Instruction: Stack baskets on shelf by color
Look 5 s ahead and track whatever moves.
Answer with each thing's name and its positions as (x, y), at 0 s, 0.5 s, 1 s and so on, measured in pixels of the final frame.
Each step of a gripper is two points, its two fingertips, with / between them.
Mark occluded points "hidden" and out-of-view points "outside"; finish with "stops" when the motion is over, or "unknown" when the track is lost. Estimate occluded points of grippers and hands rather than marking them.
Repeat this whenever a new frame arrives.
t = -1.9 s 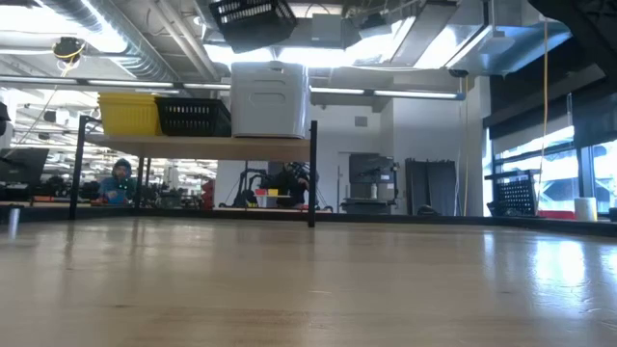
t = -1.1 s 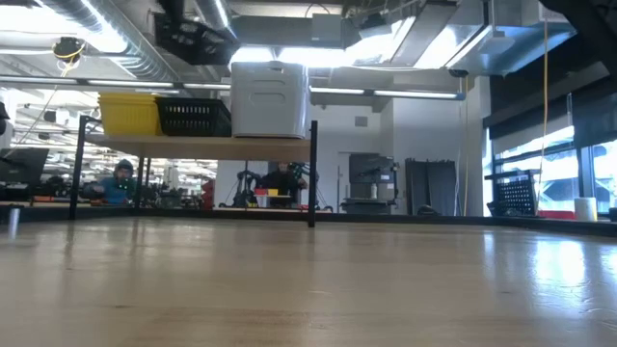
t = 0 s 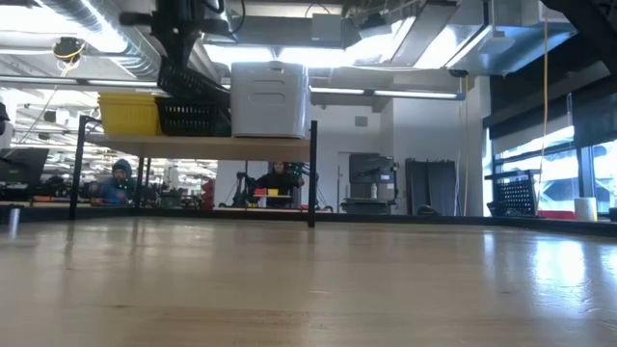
black perforated plastic basket: (194, 89) (194, 94) (194, 98) (195, 101) (196, 102) (197, 102) (197, 103) (198, 102) (198, 102) (198, 104) (198, 108)
left gripper: (178, 71)/(182, 69) (176, 70)/(182, 69) (174, 69)/(182, 69) (174, 73)/(182, 72) (176, 79)/(183, 78) (177, 85)/(183, 83) (178, 84)/(184, 82) (181, 79)/(186, 78) (182, 79)/(187, 78) (186, 83)/(190, 82) (185, 77)/(190, 77)

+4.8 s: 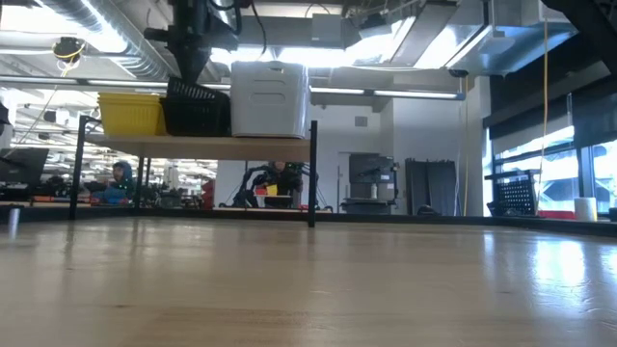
left gripper: (188, 86)/(193, 85) (182, 65)/(186, 65) outside outside outside outside outside outside outside outside (114, 101)/(166, 76)

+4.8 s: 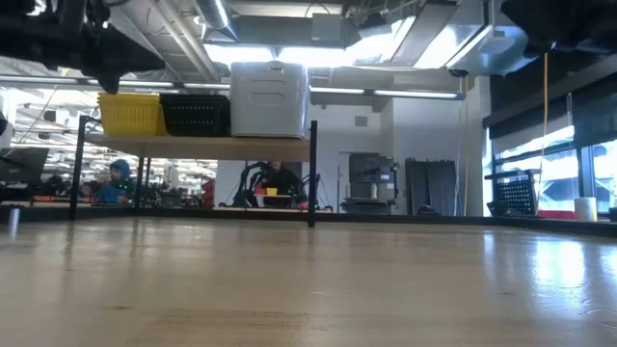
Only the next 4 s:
left gripper: (113, 93)/(166, 66) (115, 112)/(167, 92) (118, 130)/(168, 118) stops
right gripper: (501, 8)/(524, 55) (495, 24)/(516, 66) (489, 40)/(507, 77) stops

